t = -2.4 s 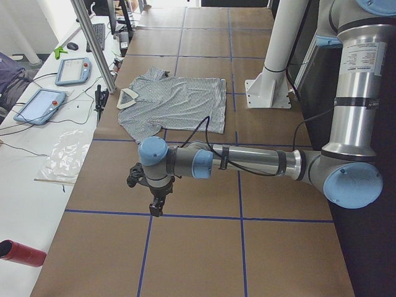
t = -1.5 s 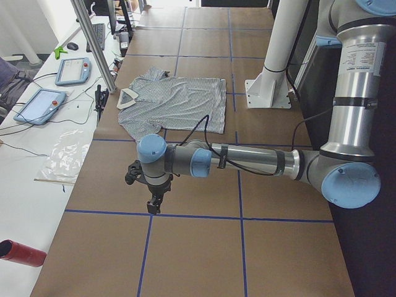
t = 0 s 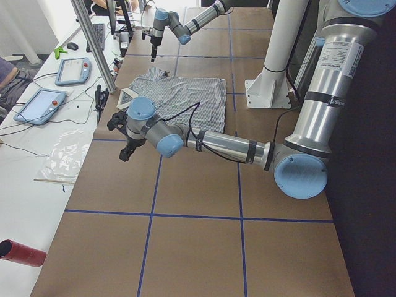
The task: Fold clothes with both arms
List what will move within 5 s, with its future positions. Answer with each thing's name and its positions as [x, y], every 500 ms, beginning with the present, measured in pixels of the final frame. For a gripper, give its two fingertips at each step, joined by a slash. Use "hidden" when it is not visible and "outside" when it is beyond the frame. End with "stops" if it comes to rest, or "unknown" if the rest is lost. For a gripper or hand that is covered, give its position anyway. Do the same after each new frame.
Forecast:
robot's left gripper: [127, 158]/[139, 143] [126, 157]/[139, 142] [125, 155]/[138, 141] [125, 155]/[138, 140] [125, 154]/[138, 140] [125, 154]/[137, 140] [124, 154]/[137, 139] [124, 153]/[137, 138] [129, 142]/[140, 128] [132, 133]/[139, 119] [130, 137]/[134, 124]
robot's right gripper: [152, 65]/[152, 59] [154, 70]/[153, 64] [153, 70]/[153, 66] [152, 70]/[152, 67] [150, 67]/[150, 67] [146, 70]/[146, 70] [146, 80]/[146, 80] [147, 84]/[146, 79] [146, 80]/[146, 72] [153, 52]/[152, 46] [165, 33]/[163, 26]

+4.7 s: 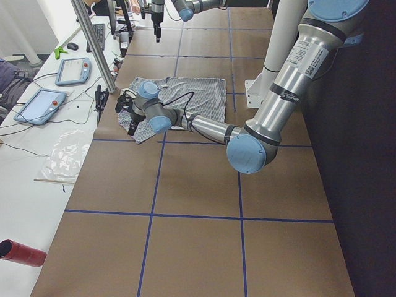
robot's left gripper: [130, 134]/[135, 120] [133, 138]/[136, 125] [137, 143]/[139, 131] [137, 145]/[140, 135] [137, 144]/[139, 136] [138, 136]/[138, 135] [144, 116]/[144, 115] [145, 108]/[145, 107] [145, 107]/[144, 101] [156, 107]/[155, 95] [168, 110]/[170, 98]
robot's right gripper: [159, 42]/[157, 35] [168, 31]/[167, 25] [170, 31]/[169, 25] [170, 32]/[169, 26] [170, 32]/[169, 26] [171, 33]/[170, 26] [171, 33]/[170, 27] [171, 33]/[170, 27] [172, 33]/[170, 27] [175, 34]/[175, 28] [196, 47]/[197, 40]

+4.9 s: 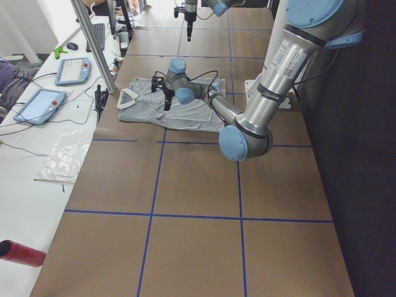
robot's left gripper: [165, 110]/[166, 97] [171, 111]/[174, 98] [171, 112]/[174, 99] [171, 112]/[174, 100] [171, 113]/[174, 100] [171, 113]/[174, 100] [174, 115]/[175, 103] [199, 125]/[195, 112] [218, 133]/[211, 121] [224, 135]/[217, 124] [225, 137]/[218, 127]
robot's right gripper: [189, 41]/[189, 35] [212, 64]/[214, 57] [221, 78]/[224, 70] [221, 83]/[224, 75] [222, 84]/[224, 77] [223, 82]/[223, 81] [223, 81]/[223, 81] [221, 74]/[221, 74] stops

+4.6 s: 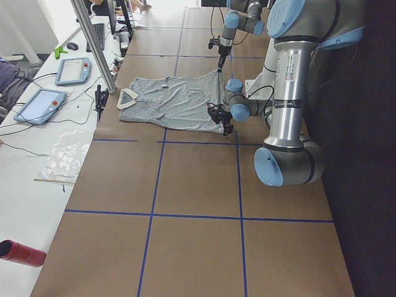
striped polo shirt: [176, 103] [176, 102] [176, 102] [176, 101] [178, 100] [186, 97] [193, 94] [191, 94] [182, 94] [178, 95] [175, 95]
robot's left gripper: [224, 136]/[218, 125] [225, 137]/[219, 127] [223, 134]/[220, 128] [222, 129]/[222, 128] [225, 119]/[225, 119] [235, 111]/[235, 111] [243, 103]/[243, 103] [233, 95]/[233, 95] [199, 96]/[199, 95] [173, 103]/[173, 102] [155, 107]/[155, 107]
robot's right gripper: [219, 72]/[219, 72] [219, 72]/[219, 72] [218, 72]/[218, 71] [218, 71]/[218, 71] [220, 66]/[220, 66] [230, 63]/[230, 63] [242, 59]/[242, 58] [225, 53]/[225, 53] [196, 52]/[196, 52] [172, 60]/[172, 60] [159, 67]/[159, 67]

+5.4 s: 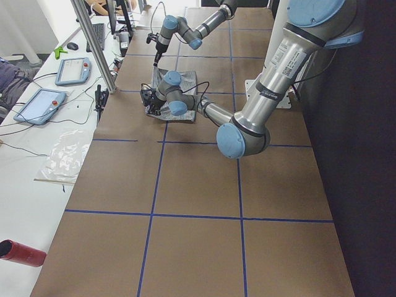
striped polo shirt: [172, 96] [172, 96] [172, 96] [171, 97] [171, 97] [171, 97] [171, 97] [171, 97] [171, 97] [175, 94] [185, 88]
robot's left gripper: [149, 114]/[149, 114] [148, 111]/[148, 111] [148, 110]/[148, 109] [148, 112]/[145, 102] [152, 103]/[149, 88] [155, 100]/[151, 86] [155, 101]/[151, 87] [156, 101]/[152, 87] [156, 102]/[152, 88] [156, 102]/[152, 88] [156, 98]/[153, 83]
robot's right gripper: [155, 66]/[155, 66] [154, 65]/[154, 65] [154, 66]/[155, 65] [156, 67]/[158, 61] [181, 70]/[181, 64] [195, 74]/[195, 69] [193, 75]/[193, 71] [192, 76]/[192, 71] [192, 74]/[192, 73] [192, 72]/[192, 72] [210, 62]/[210, 62]

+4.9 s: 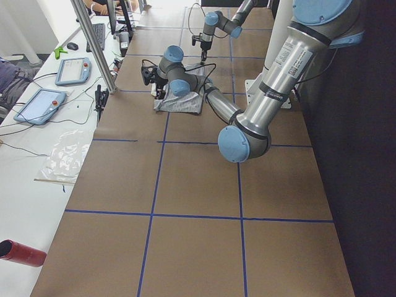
striped polo shirt: [180, 90] [196, 82] [208, 76] [206, 77] [204, 77] [203, 77] [203, 77] [203, 77] [203, 77] [200, 81] [195, 88]
robot's left gripper: [156, 99]/[152, 84] [160, 94]/[156, 79] [178, 89]/[174, 75] [209, 91]/[202, 79] [211, 97]/[203, 86] [213, 102]/[205, 93] [214, 103]/[207, 95] [211, 101]/[209, 97] [209, 98]/[209, 97] [194, 100]/[194, 100] [166, 105]/[166, 105]
robot's right gripper: [202, 65]/[202, 65] [230, 57]/[230, 57] [242, 58]/[241, 56] [226, 56]/[226, 51] [212, 50]/[210, 44] [207, 49]/[205, 43] stops

